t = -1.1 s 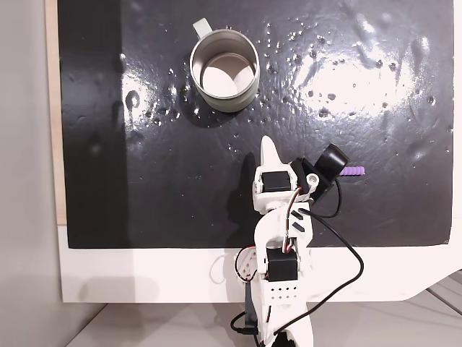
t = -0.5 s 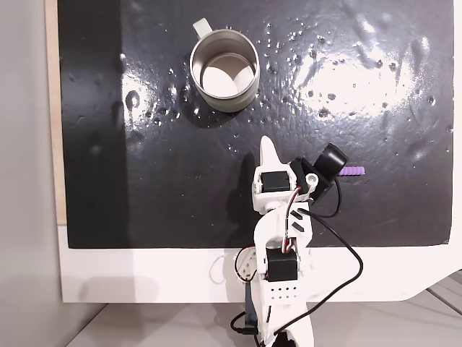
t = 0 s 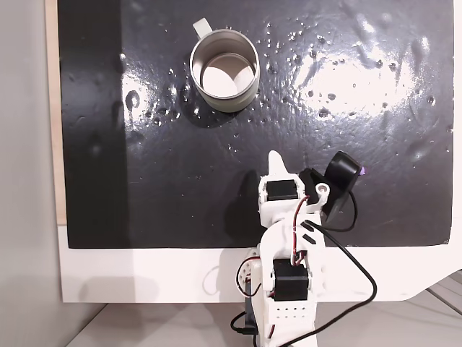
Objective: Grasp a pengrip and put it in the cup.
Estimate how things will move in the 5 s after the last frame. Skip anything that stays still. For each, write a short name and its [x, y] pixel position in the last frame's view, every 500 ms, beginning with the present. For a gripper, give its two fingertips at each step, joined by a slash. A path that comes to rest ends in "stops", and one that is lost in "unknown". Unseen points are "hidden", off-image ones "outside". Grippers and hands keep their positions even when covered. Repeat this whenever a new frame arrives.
purple pen grip: [351, 171] [351, 171] [351, 171] [351, 171] [351, 171] [351, 171] [351, 171] [350, 178] [346, 162] [343, 147] hidden
gripper: [279, 155]/[279, 155] [319, 164]/[320, 162] [362, 179]/[371, 143] [370, 192]/[373, 157] [362, 187]/[363, 155] [356, 184]/[356, 156] [352, 182]/[352, 169] [352, 180]/[352, 179] [363, 183]/[363, 182] [359, 157]/[359, 155] [290, 101]/[290, 100]

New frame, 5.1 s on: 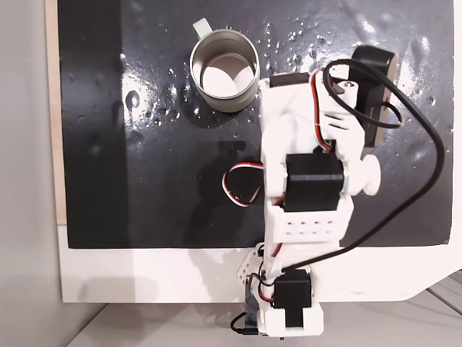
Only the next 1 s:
gripper: [279, 89]/[279, 88] [229, 67]/[229, 66] [219, 70]/[212, 34]

